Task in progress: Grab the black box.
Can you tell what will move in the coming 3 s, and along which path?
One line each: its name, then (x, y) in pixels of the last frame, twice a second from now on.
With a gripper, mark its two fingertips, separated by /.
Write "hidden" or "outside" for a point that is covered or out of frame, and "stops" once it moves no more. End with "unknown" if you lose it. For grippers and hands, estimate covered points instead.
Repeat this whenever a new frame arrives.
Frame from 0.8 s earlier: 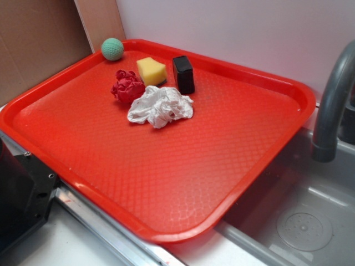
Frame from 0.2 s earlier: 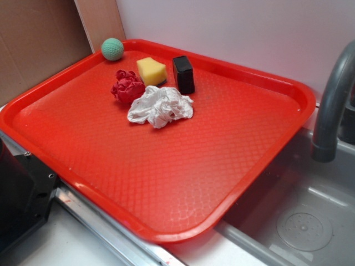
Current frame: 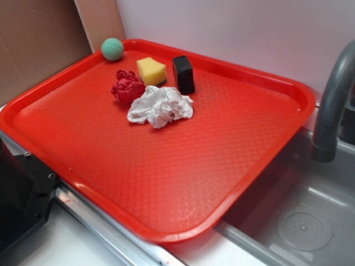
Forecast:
black box: (184, 74) (184, 74) (184, 74) (184, 74) (184, 74) (175, 74) (163, 65)
robot's right gripper: outside (76, 10)/(118, 3) (91, 16)/(134, 9) (156, 54)/(199, 43) (172, 76)/(213, 72) (160, 85)/(195, 86) (155, 72)/(181, 72)

